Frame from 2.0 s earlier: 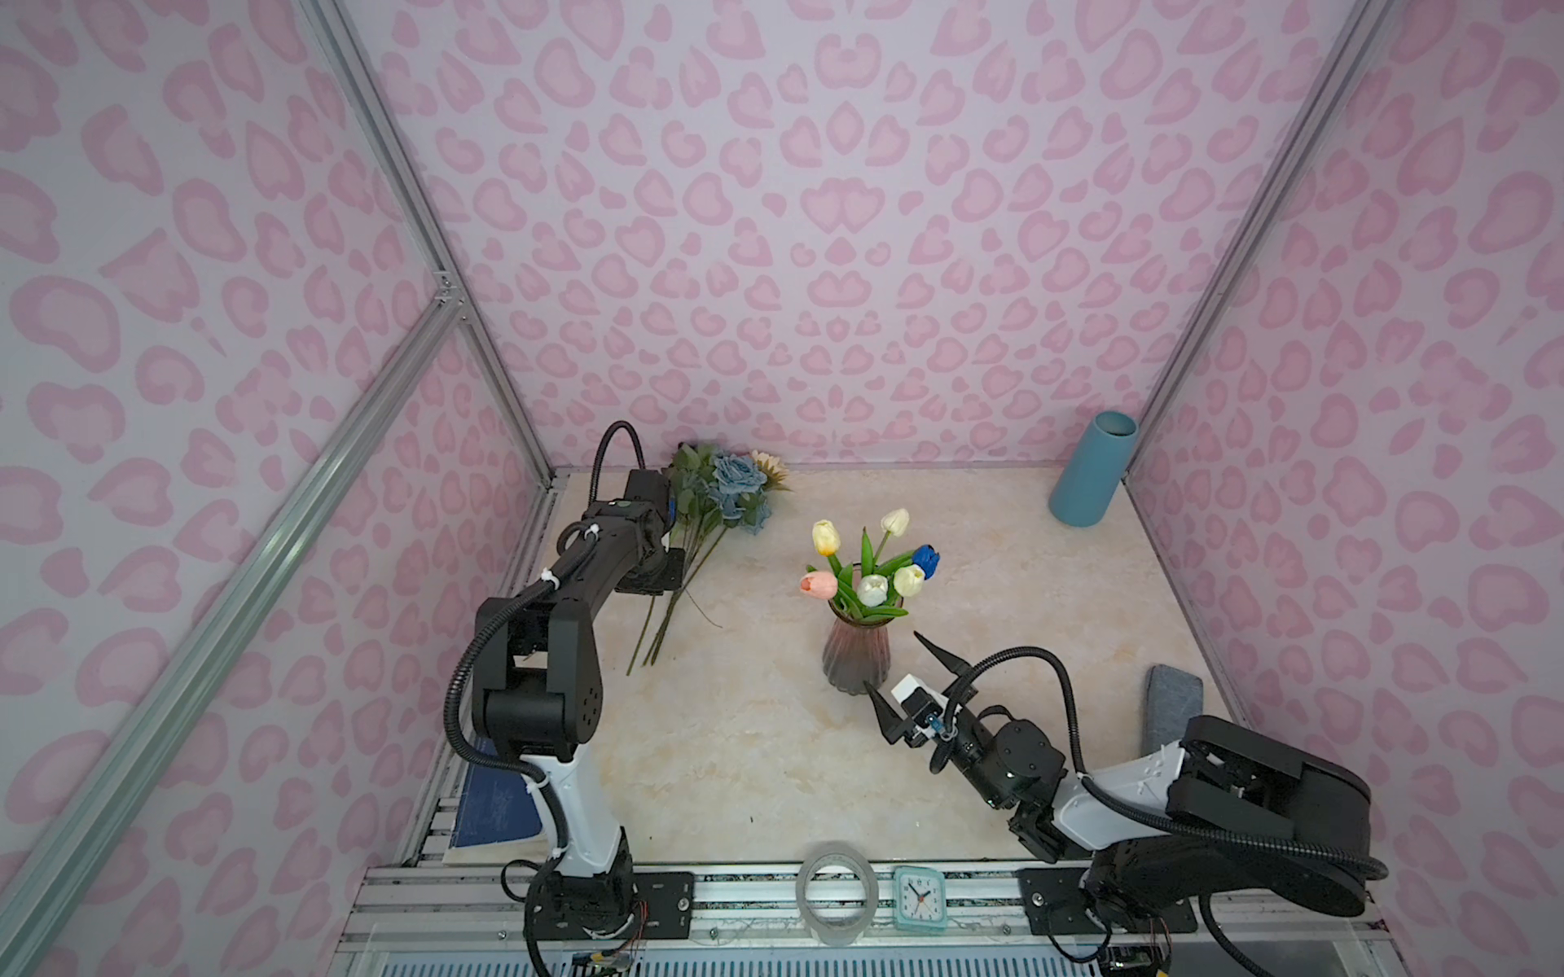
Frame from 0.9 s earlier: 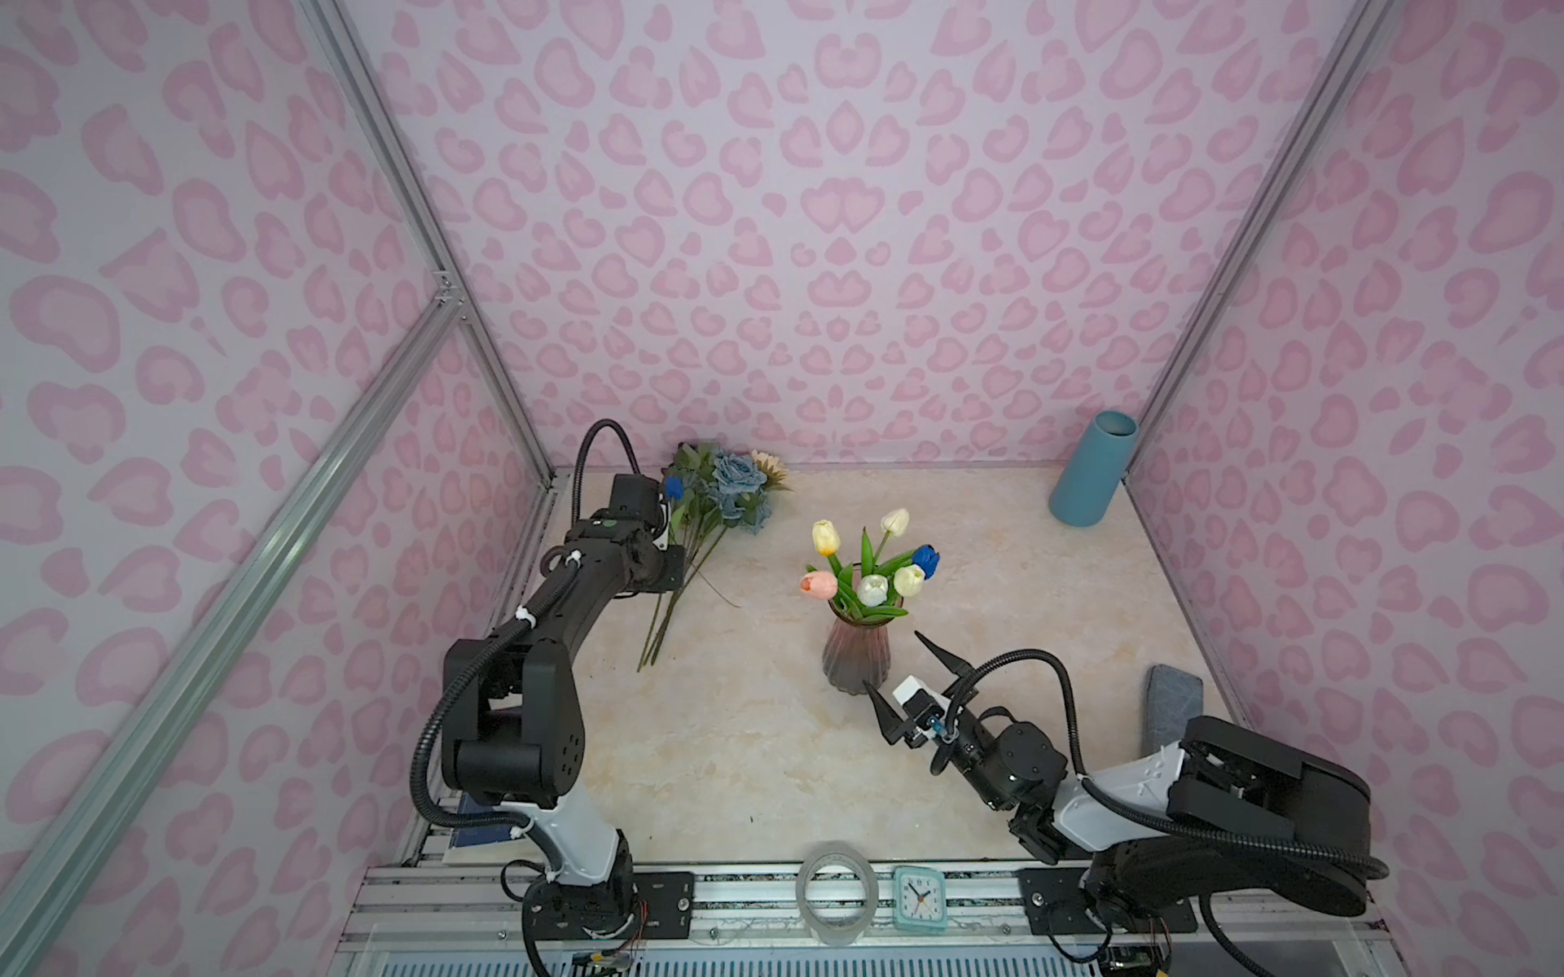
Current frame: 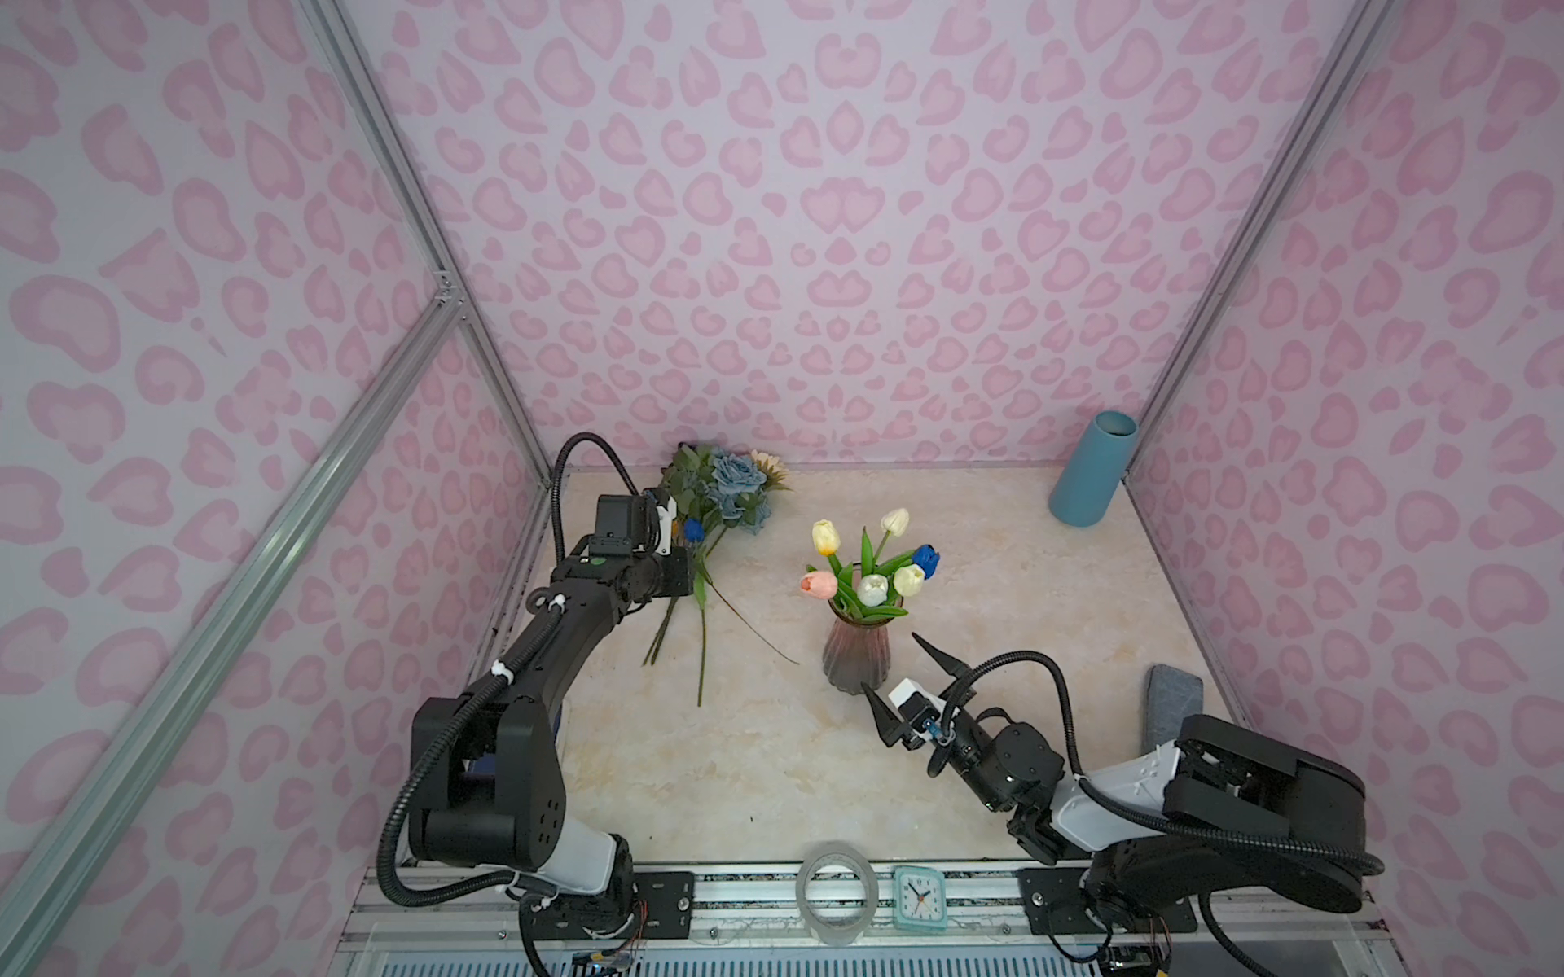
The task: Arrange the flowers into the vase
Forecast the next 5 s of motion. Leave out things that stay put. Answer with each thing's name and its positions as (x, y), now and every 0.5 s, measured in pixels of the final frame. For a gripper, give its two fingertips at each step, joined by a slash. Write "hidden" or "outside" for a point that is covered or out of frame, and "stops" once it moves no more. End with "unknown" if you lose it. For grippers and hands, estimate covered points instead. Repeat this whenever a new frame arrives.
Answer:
blue tulip: (699, 606) (699, 606) (706, 606) (715, 608) (719, 611) (719, 611) (720, 611) (724, 596) (751, 572) (793, 549) (838, 527)
orange flower: (709, 581) (709, 581) (706, 568) (669, 557) (622, 572) stops
robot's left gripper: (681, 569)/(692, 569) (708, 593)/(734, 590) (726, 602)/(731, 601) (670, 554)/(671, 554) (630, 586)/(653, 586) (689, 615)/(722, 619) (703, 634)/(727, 638) (715, 632)/(717, 632) (717, 567)/(718, 567) (738, 541)/(739, 542) (875, 580)/(876, 581)
robot's right gripper: (865, 683)/(913, 637) (863, 684)/(910, 638) (864, 684)/(911, 638) (864, 684)/(911, 638) (861, 686)/(908, 640) (858, 689)/(905, 641) (858, 688)/(905, 640) (859, 686)/(906, 639) (860, 681)/(909, 637) (868, 666)/(921, 628) (906, 649)/(963, 622)

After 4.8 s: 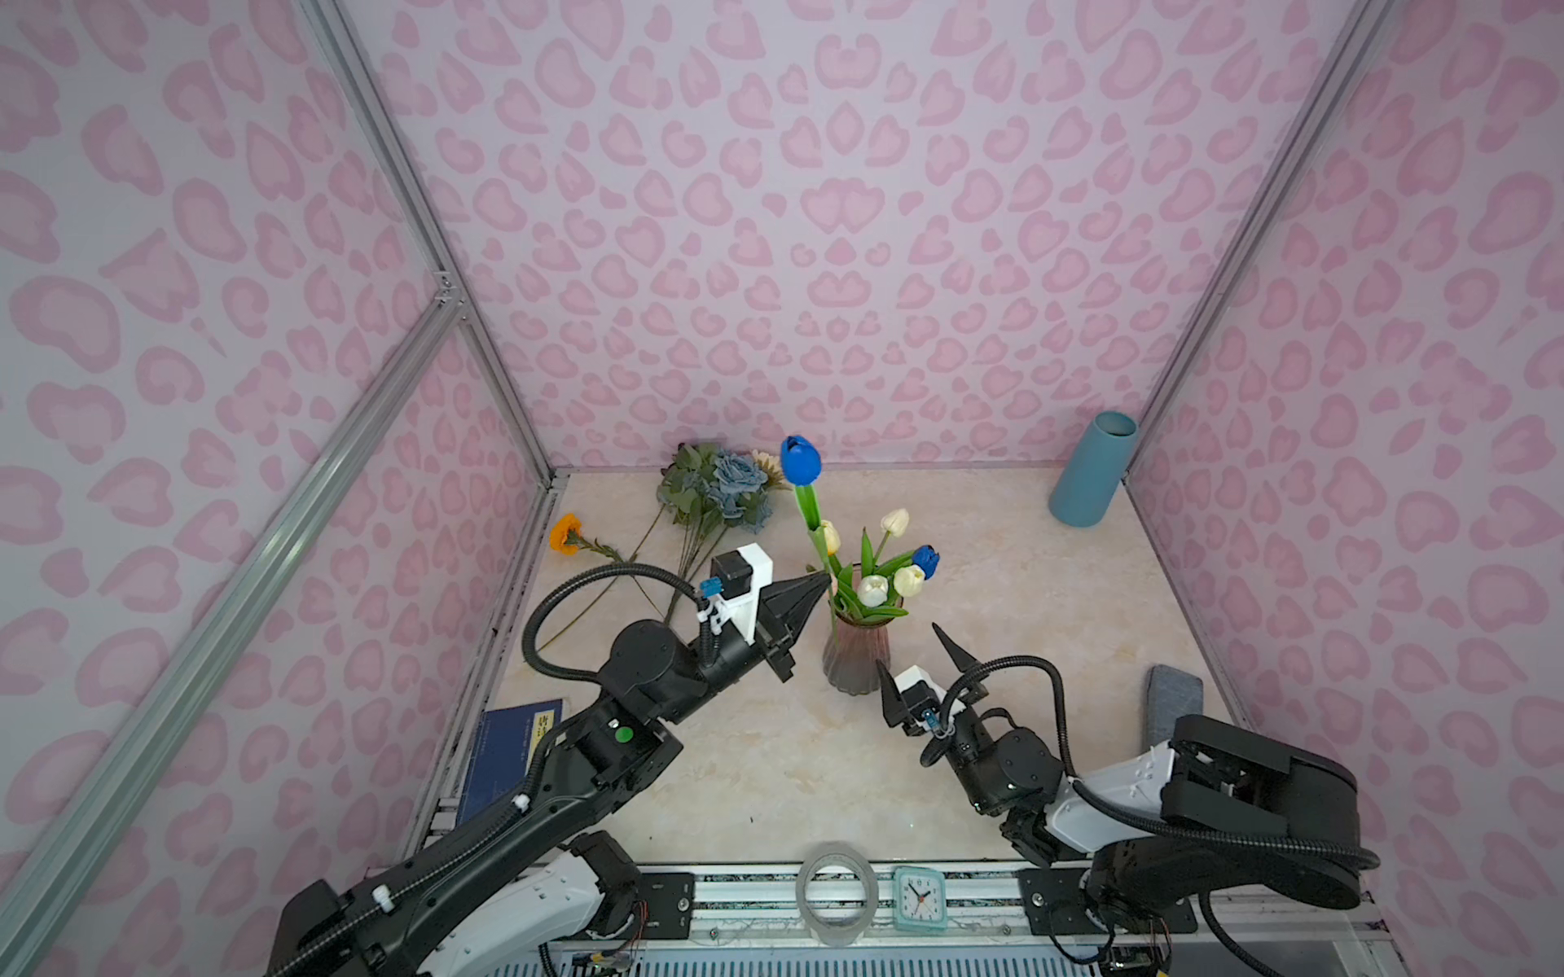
blue tulip: (819, 535) (868, 514) (878, 500) (877, 494) (871, 523) (864, 540) (874, 540) (877, 581) stops
robot's left gripper: (827, 574)/(828, 576) (894, 554)/(895, 555) (871, 526)/(872, 528) (867, 516)/(869, 517) (865, 538)/(874, 546) (868, 540)/(870, 543) (859, 556)/(863, 561) (837, 548)/(854, 572) (756, 551)/(804, 599) (698, 608)/(763, 642) (703, 609)/(767, 642)
robot's right gripper: (880, 660)/(933, 626) (913, 647)/(971, 622) (911, 649)/(968, 623) (908, 650)/(964, 623) (903, 650)/(960, 623) (898, 651)/(953, 622) (897, 651)/(953, 622) (896, 651)/(956, 620) (870, 654)/(919, 606) (839, 647)/(879, 600) (834, 621)/(863, 590)

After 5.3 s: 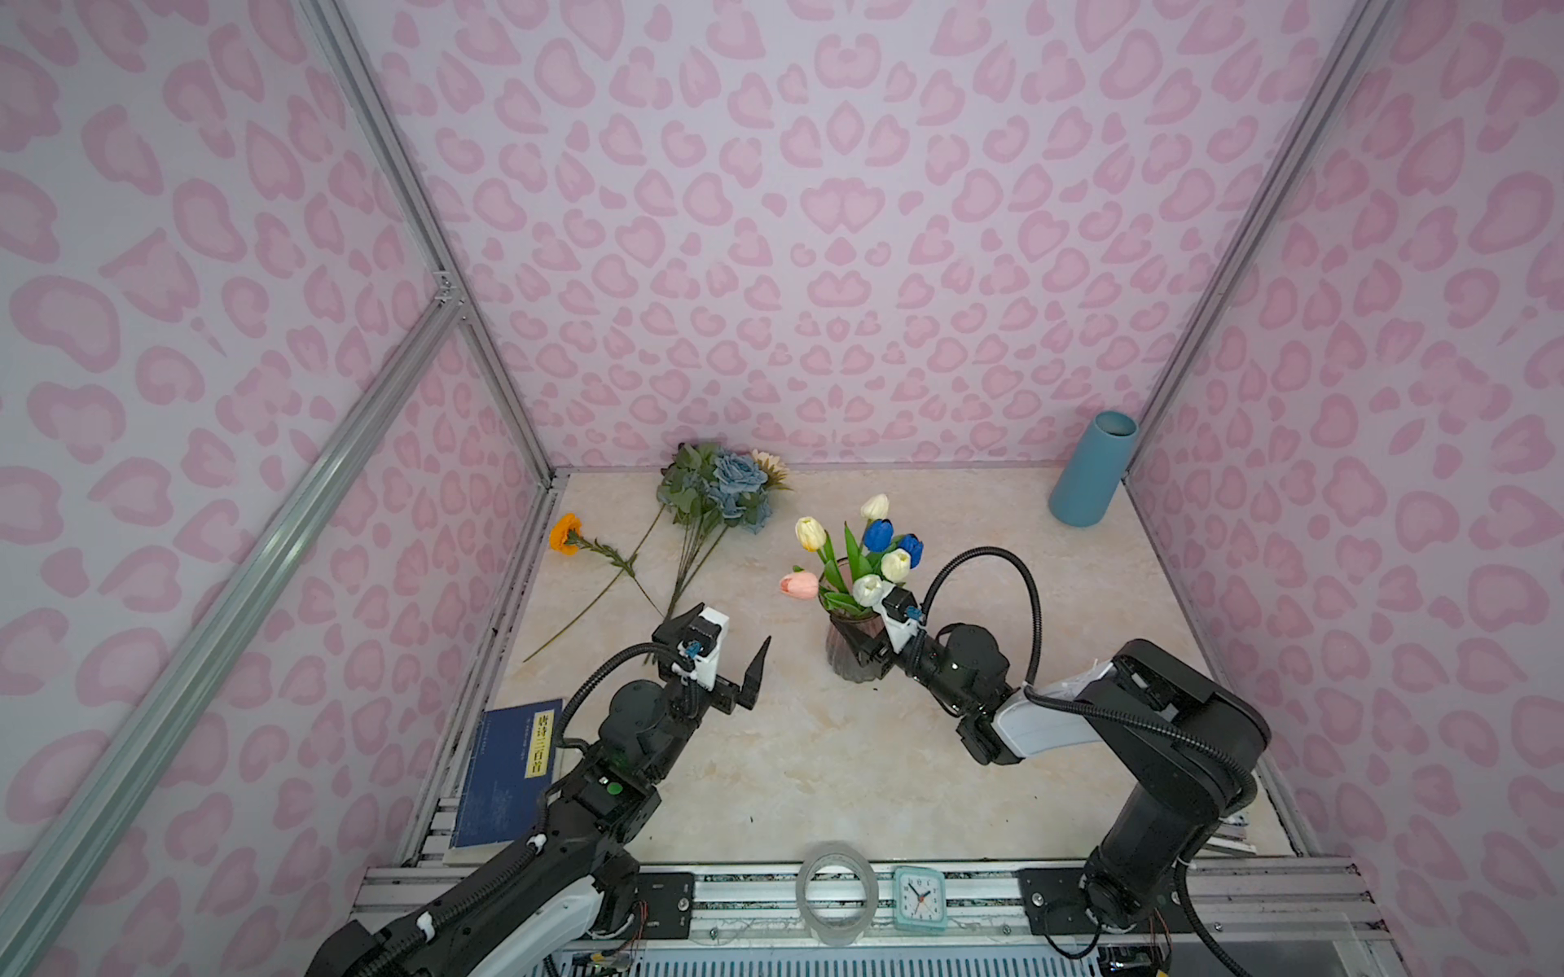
blue tulip: (865, 581) (871, 559) (876, 490) (864, 424) (844, 413) stops
brown ribbed glass vase with tulips: (858, 637) (861, 614) (860, 542) (845, 475) (831, 471) stops
robot's left gripper: (705, 606)/(767, 638) (708, 595)/(770, 626) (710, 586)/(773, 617) (710, 582)/(773, 614) (719, 579)/(780, 613) (717, 577)/(779, 611) (709, 565)/(775, 599) (709, 552)/(776, 587) (723, 555)/(787, 592) (733, 546)/(795, 585) (732, 546)/(794, 585)
robot's right gripper: (834, 615)/(861, 586) (839, 602)/(865, 574) (847, 509)/(874, 488) (834, 435)/(860, 419) (811, 438)/(835, 422) (806, 441)/(843, 415) (834, 467)/(876, 441) (991, 384)/(1053, 378) (1100, 415)/(1163, 427) (1082, 413)/(1138, 421) (1075, 412)/(1124, 418)

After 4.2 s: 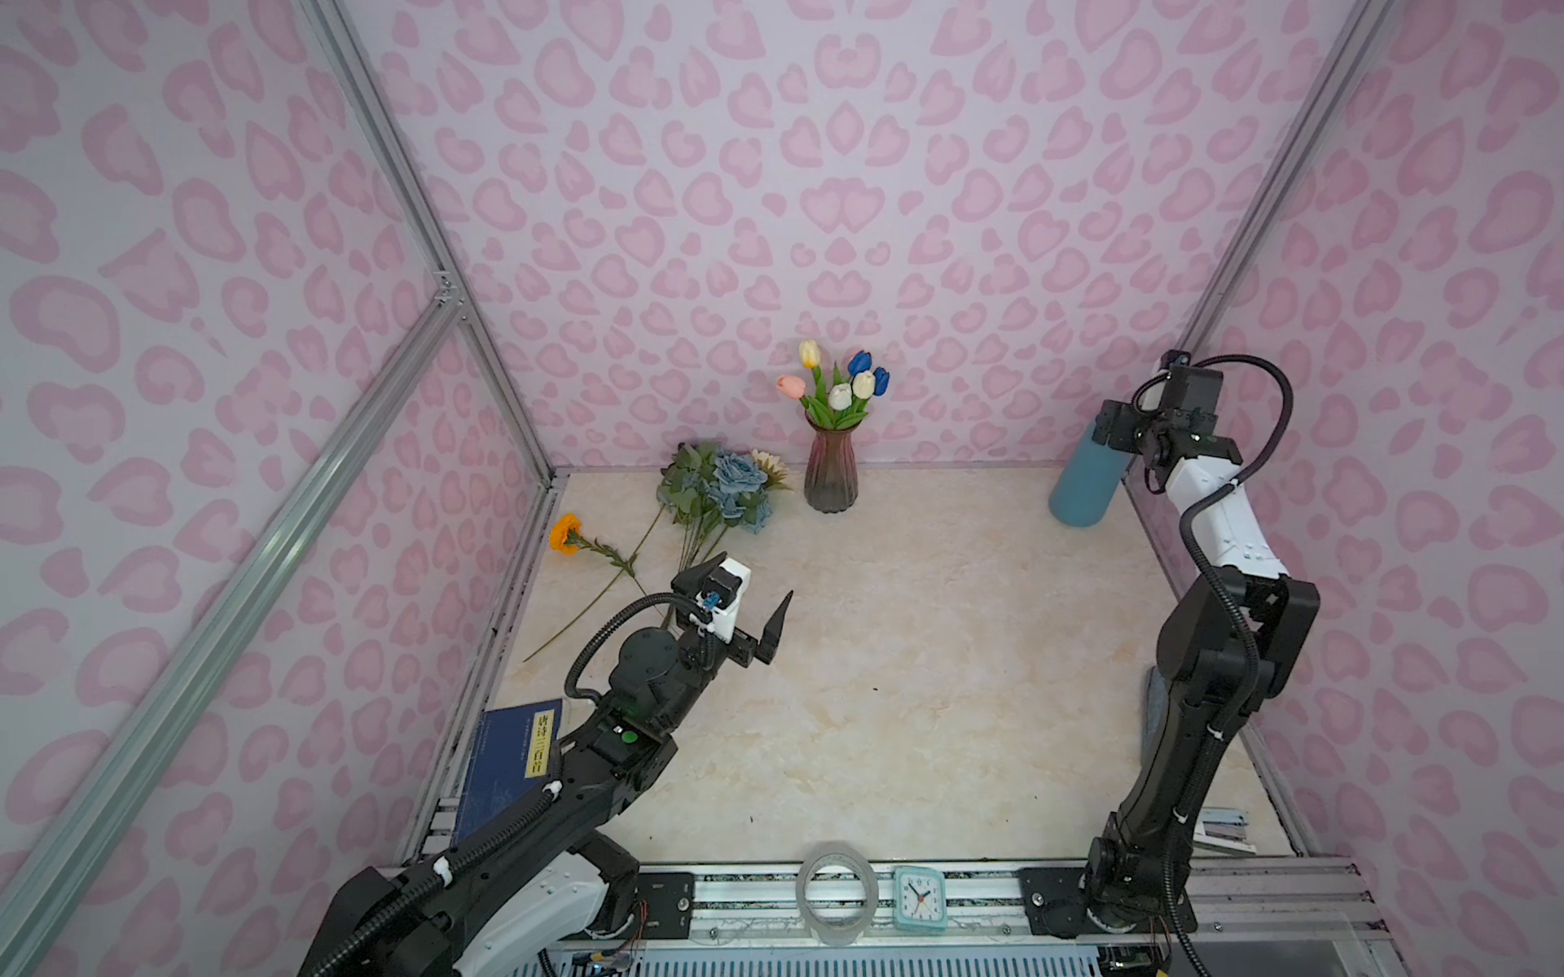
teal vase: (1092, 469) (1089, 472) (1085, 474) (1064, 484) (971, 522) (891, 571) (821, 628) stops
robot's left gripper: (727, 555)/(790, 592) (734, 546)/(796, 585) (732, 545)/(795, 584) (726, 546)/(790, 584) (690, 550)/(760, 576) (601, 543)/(665, 533) (620, 557)/(664, 548) (624, 559)/(669, 550) (618, 562)/(671, 551) (612, 574)/(656, 558) (627, 583)/(650, 575)
robot's right gripper: (1102, 417)/(1162, 428) (1072, 411)/(1128, 418) (1078, 414)/(1121, 418) (1064, 431)/(1107, 433) (982, 466)/(1023, 457) (831, 554)/(863, 522) (785, 617)/(805, 572) (785, 614)/(804, 570) (795, 601)/(823, 548) (820, 580)/(857, 520) (849, 627)/(891, 565)

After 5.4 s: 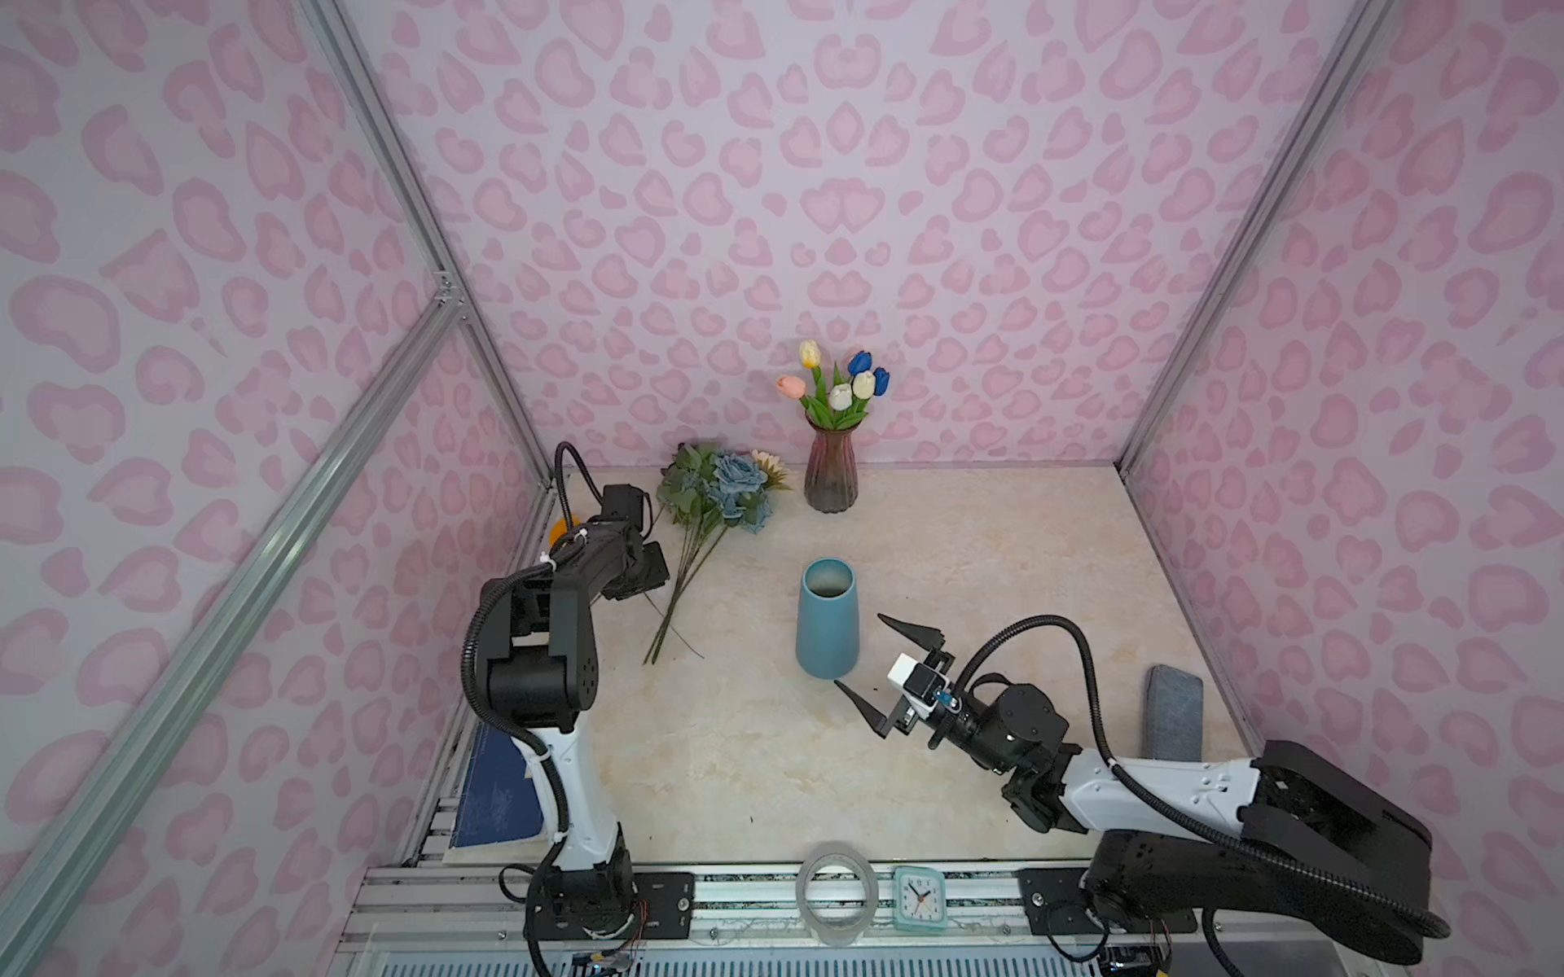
orange flower: (618, 572) (627, 575) (637, 539) (647, 475) (668, 428) (731, 444) (795, 460) (831, 479) (827, 503) (823, 518) (819, 530)
robot's left gripper: (634, 585)/(654, 579) (645, 587)/(649, 586) (643, 589)/(644, 589) (638, 532)/(640, 532) (699, 488)/(701, 489) (780, 475)/(781, 476) (831, 490)/(832, 491) (835, 548)/(836, 549) (828, 564)/(833, 568) (818, 558)/(833, 570) (723, 512)/(752, 524)
robot's right gripper: (838, 677)/(879, 616) (850, 665)/(900, 610) stops

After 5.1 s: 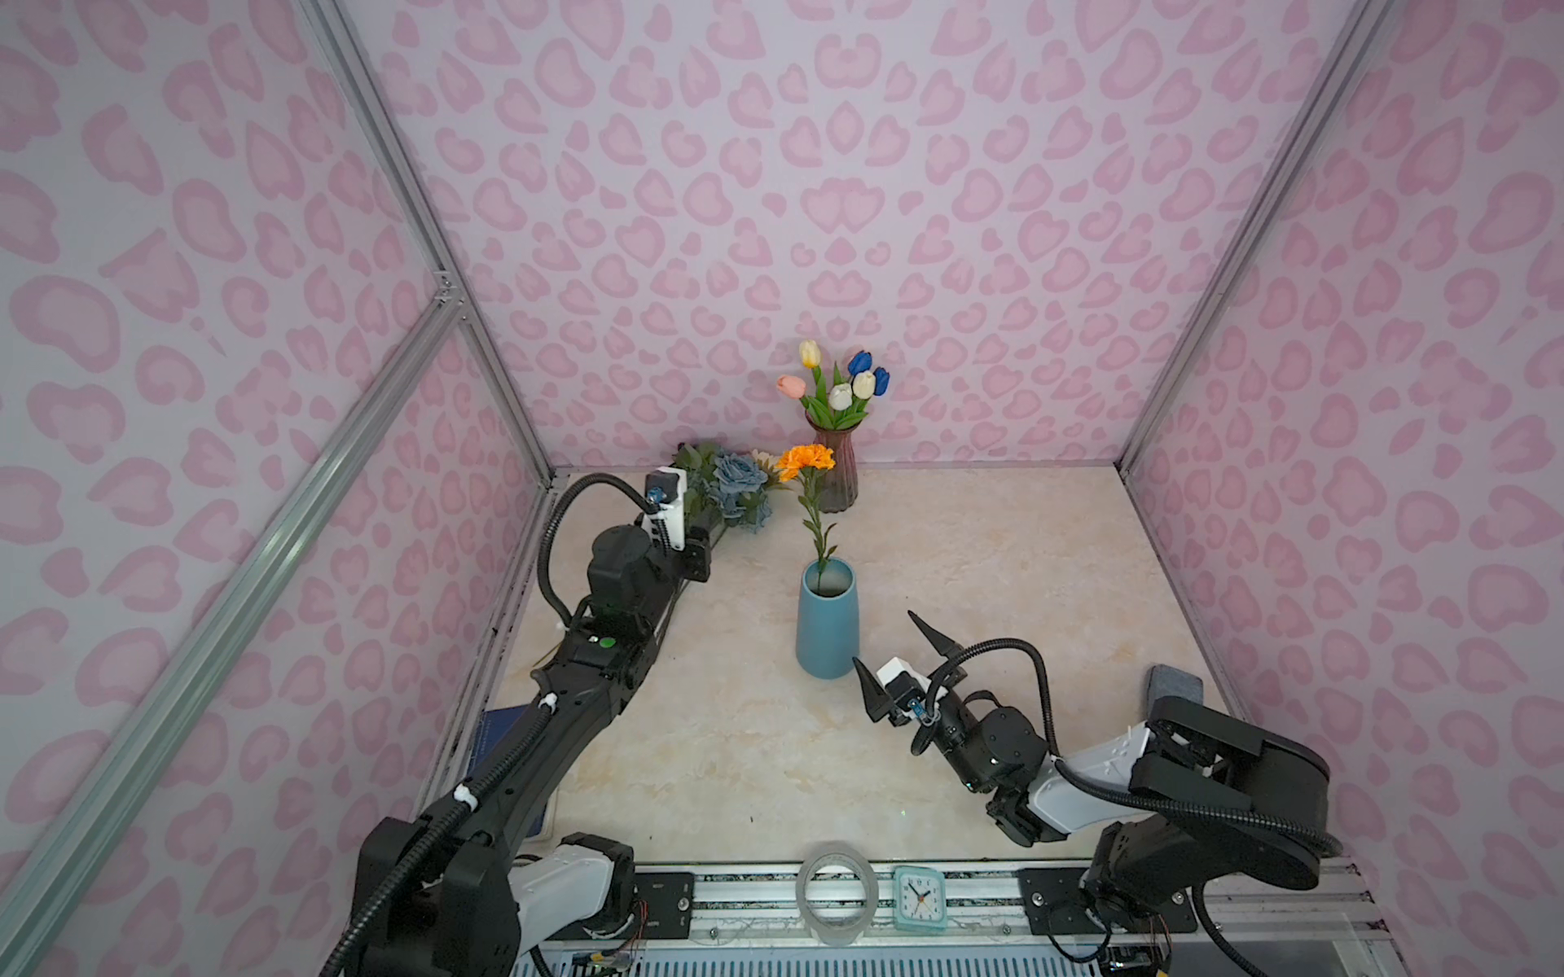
long-stemmed blue rose: (633, 552) (633, 552) (632, 547) (630, 535) (628, 496) (627, 458) (651, 413) (706, 352) (760, 306) (831, 336) (850, 403)
robot's left gripper: (681, 502)/(712, 509) (611, 561)/(644, 558) (612, 572)/(639, 576) (632, 577)/(634, 577) (630, 573)/(631, 573) (625, 533)/(627, 533) (672, 507)/(673, 508) (725, 477)/(727, 478) (793, 459)/(794, 460) (845, 466)/(846, 467) (849, 506)/(850, 507)

